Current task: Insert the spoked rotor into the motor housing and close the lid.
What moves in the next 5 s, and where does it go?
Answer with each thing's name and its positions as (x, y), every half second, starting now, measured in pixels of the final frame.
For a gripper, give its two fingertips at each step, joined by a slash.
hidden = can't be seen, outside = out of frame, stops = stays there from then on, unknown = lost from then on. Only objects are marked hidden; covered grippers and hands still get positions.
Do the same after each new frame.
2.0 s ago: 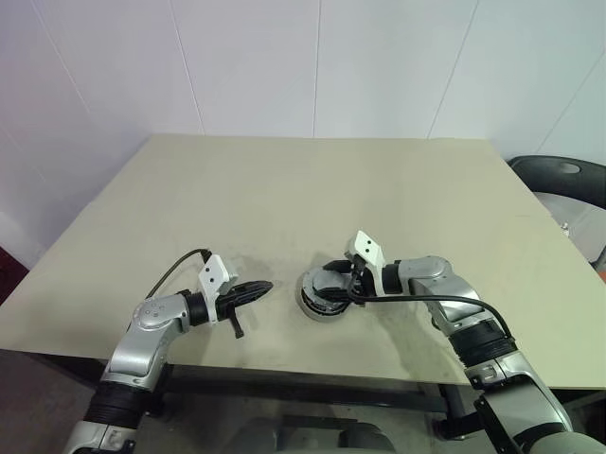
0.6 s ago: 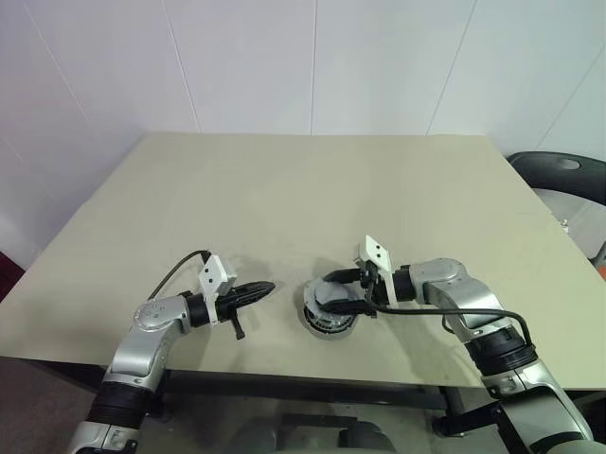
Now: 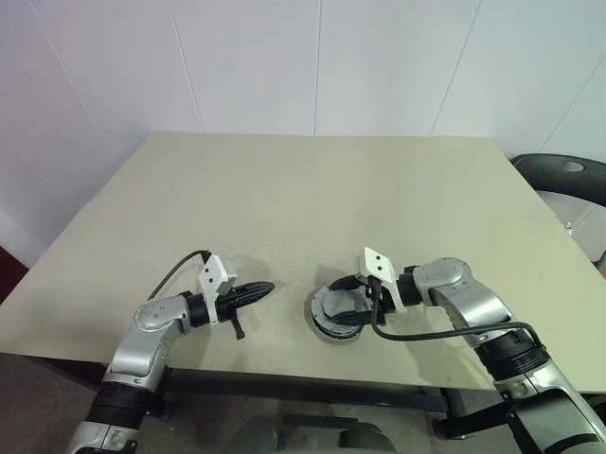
gray round lid: (337, 309) (337, 316) (338, 316) (340, 315) (342, 314) (340, 312) (340, 311) (340, 308) (350, 305) stops
gray motor housing: (335, 320) (336, 322) (337, 320) (339, 320) (341, 320) (339, 318) (338, 317) (338, 313) (349, 310) stops
left gripper: (275, 286)/(270, 284) (274, 286)/(269, 284) (284, 285)/(279, 283) (296, 284)/(291, 282) (312, 287)/(307, 284) (325, 297)/(320, 294) (337, 298)/(333, 295) (331, 297)/(327, 294) (319, 301)/(316, 298) (316, 291)/(312, 288) (331, 268)/(327, 265)
right gripper: (329, 319)/(329, 288) (329, 327)/(327, 296) (331, 328)/(327, 295) (332, 327)/(330, 294) (335, 326)/(332, 293) (336, 323)/(336, 288) (337, 323)/(337, 287) (341, 315)/(344, 284) (363, 294)/(370, 275) (378, 294)/(385, 280) (390, 313)/(394, 301)

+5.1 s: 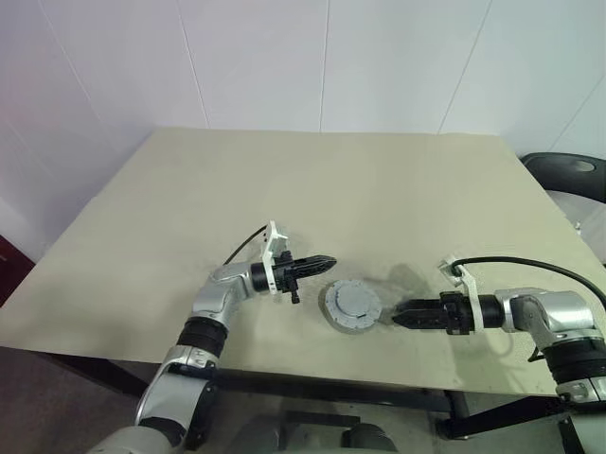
gray round lid: (353, 304) (352, 302) (329, 304) (302, 291) (303, 291) (303, 291) (301, 291) (301, 291) (283, 286) (263, 282) (261, 292)
gray motor housing: (352, 308) (351, 307) (329, 309) (301, 296) (302, 296) (302, 296) (300, 295) (300, 296) (282, 292) (262, 288) (261, 297)
left gripper: (336, 262)/(332, 259) (354, 291)/(350, 288) (341, 285)/(337, 282) (338, 279)/(334, 276) (331, 263)/(327, 260) (306, 270)/(302, 267) (304, 285)/(300, 282) (302, 288)/(298, 285) (303, 279)/(300, 276) (305, 274)/(302, 271) (310, 281)/(306, 278)
right gripper: (392, 319)/(395, 307) (365, 308)/(373, 303) (342, 326)/(347, 323) (311, 307)/(316, 303) (318, 308)/(323, 304) (319, 309)/(323, 305) (316, 308)/(321, 305) (312, 302)/(317, 299) (292, 298)/(298, 295) (280, 298)/(286, 294) (287, 293)/(292, 290)

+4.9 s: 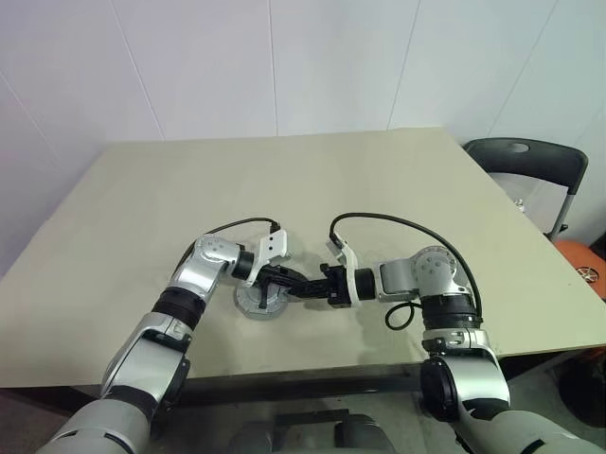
left gripper: (312, 286)/(308, 283) (305, 260)/(301, 257) (263, 288)/(259, 285) (264, 287)/(260, 284) (255, 281)/(252, 278) (248, 282)/(245, 279) (237, 295)/(234, 292) (245, 304)/(242, 301) (245, 305)/(241, 303) (237, 274)/(233, 271) (249, 278)/(245, 275)
right gripper: (287, 292)/(292, 289) (288, 295)/(293, 292) (287, 302)/(291, 299) (289, 300)/(293, 297) (287, 300)/(292, 297) (288, 302)/(292, 299) (288, 303)/(293, 300) (282, 299)/(287, 296) (271, 293)/(276, 290) stops

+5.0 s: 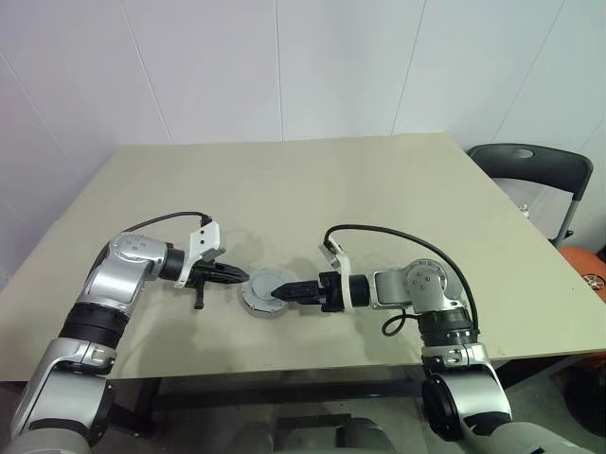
gray round lid: (267, 290) (267, 292) (265, 291) (258, 292) (258, 292) (253, 290) (253, 291) (252, 291) (252, 283) (266, 254) (267, 228)
gray motor housing: (267, 295) (266, 297) (265, 296) (258, 297) (258, 297) (253, 296) (253, 296) (252, 295) (253, 287) (266, 260) (267, 233)
left gripper: (249, 278)/(245, 275) (250, 279)/(246, 276) (250, 280)/(246, 278) (250, 284)/(246, 281) (246, 282)/(242, 279) (241, 281)/(238, 278) (241, 280)/(238, 277) (242, 268)/(238, 266) (244, 221)/(239, 218) (237, 212)/(232, 211) (241, 221)/(223, 223)
right gripper: (271, 294)/(276, 290) (275, 292)/(280, 289) (277, 300)/(282, 296) (265, 298)/(270, 295) (262, 299)/(267, 295) (268, 292)/(273, 289) (269, 290)/(274, 288) (268, 289)/(273, 286) (269, 277)/(274, 274) (282, 250)/(287, 248) (283, 225)/(288, 223)

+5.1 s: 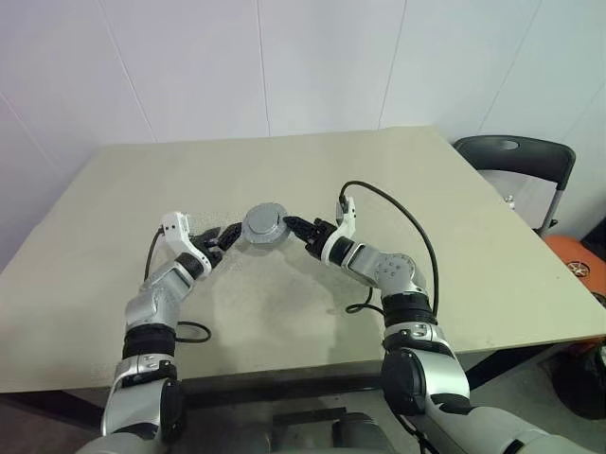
gray round lid: (266, 222) (271, 219) (269, 224) (263, 229) (263, 240) (268, 256) (282, 251) stops
gray motor housing: (267, 228) (272, 225) (270, 229) (266, 233) (266, 243) (273, 256) (282, 256) stops
left gripper: (242, 223)/(221, 227) (247, 229)/(241, 229) (245, 234)/(236, 235) (240, 240)/(224, 240) (235, 245)/(212, 241) (228, 246)/(205, 239) (241, 249)/(220, 243) (247, 238)/(227, 232) (242, 227)/(222, 222) stops
right gripper: (282, 219)/(288, 218) (289, 209)/(294, 207) (286, 210)/(291, 209) (280, 215)/(286, 214) (276, 220)/(282, 218) (274, 221)/(279, 219) (273, 221)/(278, 219) (269, 234)/(278, 228) (263, 252)/(278, 240) (269, 252)/(285, 240) (266, 259)/(283, 246)

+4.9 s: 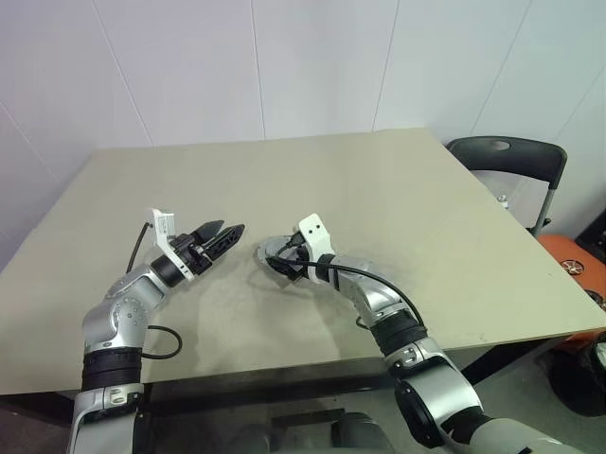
gray round lid: (281, 253) (281, 253) (279, 253) (289, 247) (288, 250) (289, 250) (292, 250) (296, 251) stops
gray motor housing: (281, 257) (281, 257) (279, 257) (287, 253) (287, 255) (288, 255) (291, 255) stops
left gripper: (244, 225)/(224, 220) (245, 224)/(225, 220) (244, 223)/(224, 219) (244, 222)/(223, 219) (244, 223)/(223, 219) (247, 231)/(225, 225) (248, 232)/(226, 226) (250, 233)/(228, 227) (252, 236)/(230, 229) stops
right gripper: (266, 259)/(283, 246) (268, 260)/(284, 247) (270, 262)/(286, 248) (279, 255)/(294, 241) (279, 254)/(294, 242) (280, 254)/(294, 242) (284, 254)/(298, 242) (289, 257)/(303, 243) (291, 257)/(304, 243) stops

